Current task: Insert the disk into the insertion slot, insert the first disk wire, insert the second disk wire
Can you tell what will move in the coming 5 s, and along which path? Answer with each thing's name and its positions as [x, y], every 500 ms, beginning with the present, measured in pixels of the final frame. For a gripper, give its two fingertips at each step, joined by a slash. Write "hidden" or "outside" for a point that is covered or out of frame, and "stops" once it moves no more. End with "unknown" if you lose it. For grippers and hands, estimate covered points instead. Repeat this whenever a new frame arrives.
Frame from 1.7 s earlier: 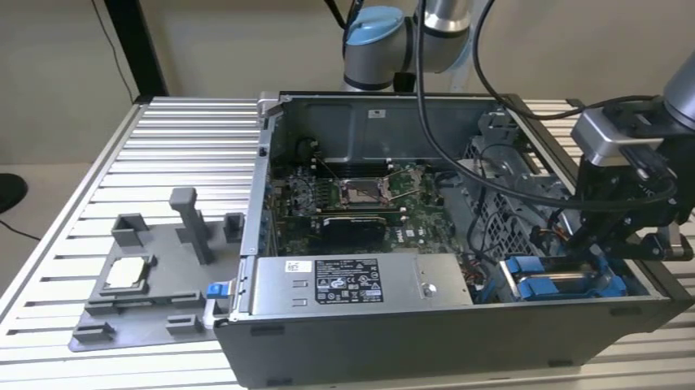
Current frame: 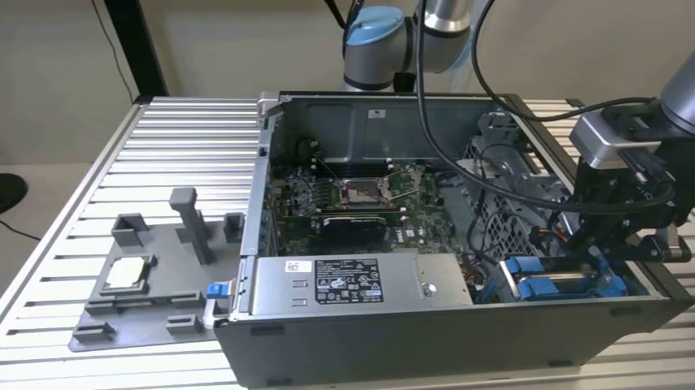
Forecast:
gripper: [577, 251]/[577, 251] [577, 251]/[577, 251] [576, 251]/[576, 251] [574, 253]/[574, 253] [574, 254]/[574, 254] [561, 218]/[602, 282] [566, 211]/[608, 276] [572, 202]/[617, 268] [576, 196]/[622, 262] [581, 190]/[628, 256] [583, 189]/[630, 256]

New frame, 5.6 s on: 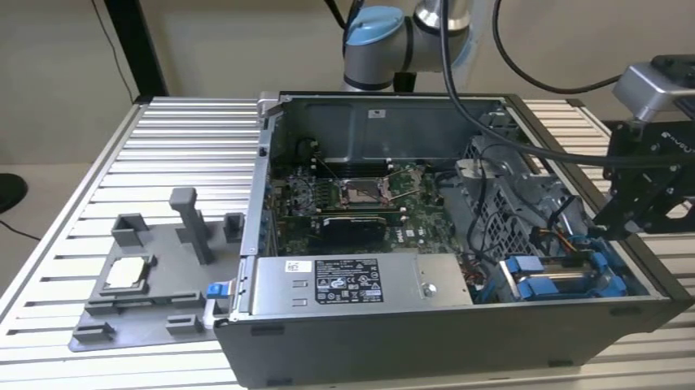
gripper: [594, 189]/[642, 254] [604, 188]/[654, 253] [600, 183]/[648, 247] [596, 179]/[643, 241] [598, 179]/[640, 240] [601, 182]/[641, 243] [602, 187]/[643, 247] [597, 188]/[638, 248] [595, 184]/[632, 244] [596, 186]/[633, 246] [592, 189]/[628, 249]

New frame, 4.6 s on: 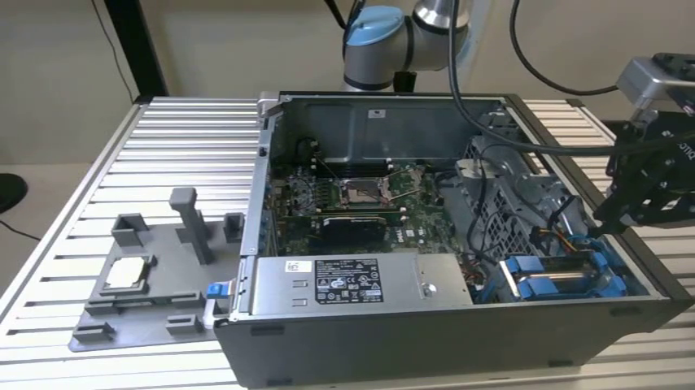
gripper: [595, 187]/[632, 247] [592, 190]/[628, 250] [590, 192]/[626, 251] [599, 225]/[599, 225] [584, 228]/[584, 228] [569, 231]/[569, 231] [567, 233]/[567, 233] [567, 236]/[567, 236] [571, 246]/[571, 246] stops

